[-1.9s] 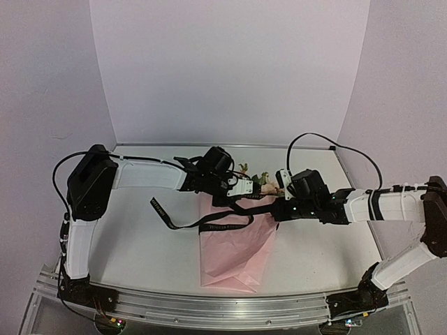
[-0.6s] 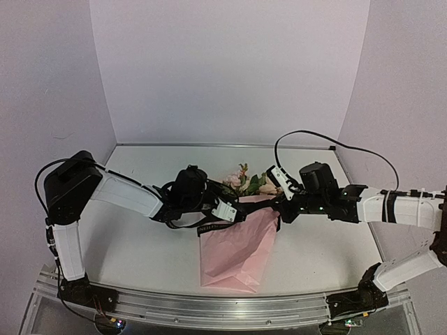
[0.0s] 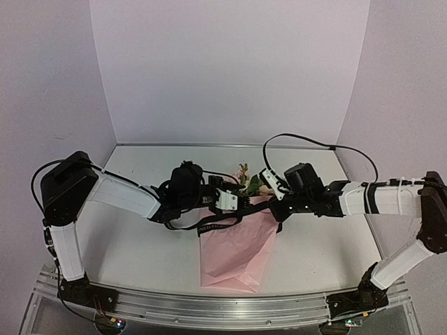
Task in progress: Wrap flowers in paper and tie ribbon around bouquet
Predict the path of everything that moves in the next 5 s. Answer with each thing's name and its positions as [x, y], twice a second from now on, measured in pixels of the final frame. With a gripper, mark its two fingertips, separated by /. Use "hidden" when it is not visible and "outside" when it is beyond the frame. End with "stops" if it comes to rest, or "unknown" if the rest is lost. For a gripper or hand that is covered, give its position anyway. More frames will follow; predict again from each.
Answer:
left gripper: [244, 201]/[241, 207] [232, 188]/[227, 194] [220, 175]/[212, 182] [222, 189]/[214, 193] [227, 194]/[220, 198] [231, 198]/[227, 202] [238, 200]/[234, 203] stops
right gripper: [267, 202]/[270, 207] [260, 199]/[262, 203] [253, 196]/[255, 200] [252, 195]/[254, 200] [252, 195]/[254, 200] [251, 195]/[253, 200] [255, 198]/[258, 202] [260, 198]/[265, 206] [260, 206]/[267, 216] [260, 211]/[269, 219] [264, 211]/[270, 216]

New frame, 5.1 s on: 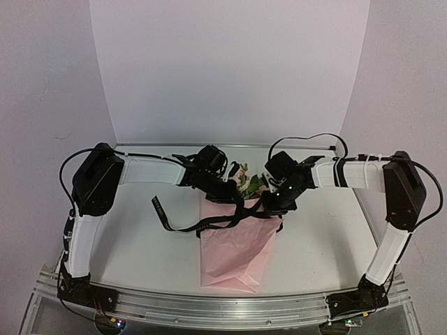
black printed ribbon: [224, 218] [225, 218] [227, 218] [231, 219] [231, 219] [232, 219] [237, 216] [241, 217] [244, 221] [243, 225] [238, 229]
left gripper: [240, 200]/[237, 203] [235, 194]/[227, 200] [199, 188]/[185, 195] [178, 206]/[165, 215] [188, 214]/[175, 227] [189, 215]/[184, 220] [194, 188]/[191, 192] [211, 181]/[209, 186] [213, 195]/[210, 201] [205, 200]/[202, 206] [181, 203]/[178, 207]
right gripper: [265, 211]/[270, 215] [269, 210]/[273, 212] [280, 211]/[284, 214] [288, 211]/[291, 213] [288, 210]/[291, 213] [290, 211]/[293, 214] [303, 216]/[306, 219] [308, 206]/[311, 210] [314, 219]/[316, 224] [314, 241]/[317, 246] [311, 256]/[315, 260]

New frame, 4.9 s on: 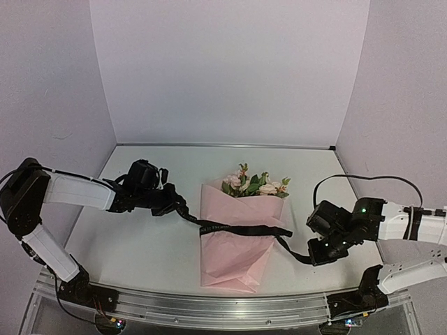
black printed ribbon: [239, 230] [233, 228] [229, 228] [229, 230] stops
left gripper: [185, 202]/[182, 207] [155, 206]/[152, 210] [137, 208]/[134, 212] [152, 205]/[149, 216] [151, 190]/[136, 205] [165, 197]/[150, 209] [179, 203]/[163, 214] [186, 205]/[171, 215] [190, 207]/[175, 218] stops
right gripper: [310, 259]/[314, 263] [318, 235]/[322, 238] [323, 219]/[329, 221] [316, 219]/[337, 224] [305, 221]/[325, 229] [289, 227]/[305, 237] [272, 233]/[285, 245] [264, 236]/[275, 248] [269, 228]/[281, 241] [262, 238]/[273, 253] [267, 237]/[275, 249]

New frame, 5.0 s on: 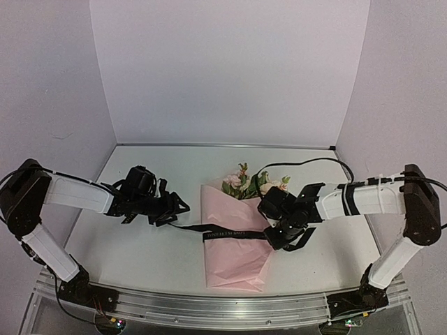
flower bouquet in pink paper: [242, 228] [242, 228] [242, 228] [242, 228] [242, 228] [242, 228] [244, 227] [249, 222] [225, 214] [218, 210] [239, 208]
black printed ribbon: [228, 232] [228, 233] [229, 234] [230, 233] [231, 233] [231, 234] [234, 233] [237, 225] [216, 219] [211, 216] [230, 217]
left gripper: [190, 209]/[177, 220] [189, 211]/[176, 222] [183, 212]/[171, 226] [192, 214]/[182, 230] [197, 217]/[191, 228] [195, 220]/[192, 224] [194, 220]/[192, 223] [190, 219]/[188, 222] [177, 210]/[175, 214] [173, 205]/[171, 209] [162, 208]/[160, 212]
right gripper: [267, 237]/[275, 249] [270, 237]/[278, 249] [272, 238]/[280, 250] [273, 237]/[280, 250] [273, 237]/[280, 249] [273, 239]/[281, 252] [277, 236]/[284, 248] [284, 220]/[288, 226] [249, 222]/[252, 228] [247, 217]/[250, 222] [284, 217]/[285, 222]

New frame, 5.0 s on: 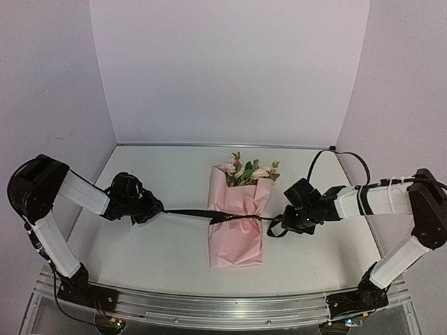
flower bouquet in pink paper: [240, 209] [238, 202] [237, 200] [246, 207] stops
black printed ribbon: [230, 217] [231, 213] [228, 208] [237, 221] [233, 223] stops
left gripper: [164, 208]/[162, 211] [138, 208]/[136, 211] [119, 198]/[117, 201] [130, 207]/[127, 210] [137, 198]/[132, 204] [152, 189]/[140, 197] [166, 202]/[152, 209] [176, 221]/[164, 226] [175, 221]/[164, 225] [167, 208]/[156, 213] [159, 196]/[148, 202]
right gripper: [281, 218]/[283, 223] [309, 212]/[311, 216] [319, 207]/[321, 211] [331, 214]/[335, 218] [321, 205]/[340, 208] [247, 202]/[259, 205] [204, 213]/[217, 213] [191, 229]/[202, 228] [190, 241]/[196, 241] [188, 244]/[193, 246] [189, 244]/[194, 246]

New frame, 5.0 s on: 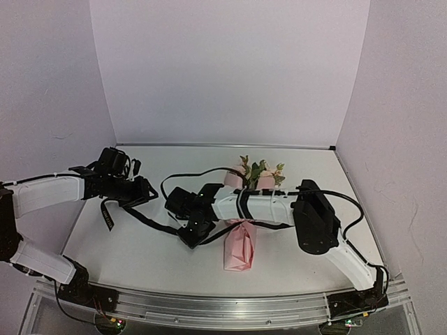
black printed ribbon: [231, 226] [237, 221] [240, 219] [241, 219] [243, 220] stops
left gripper: [159, 195]/[147, 201] [198, 184]/[193, 188] [227, 182]/[224, 187] [238, 191]/[235, 196] [244, 202]/[239, 207] [249, 213]/[244, 218] [251, 216]/[246, 221] stops
right gripper: [189, 244]/[194, 246] [222, 220]/[226, 222] [243, 210]/[246, 213] [251, 209]/[254, 213] [259, 206]/[261, 210] [266, 202]/[268, 207] [268, 202]/[269, 207] [268, 202]/[270, 207] [269, 201]/[270, 206] [272, 202]/[285, 210] [306, 221]/[323, 230]

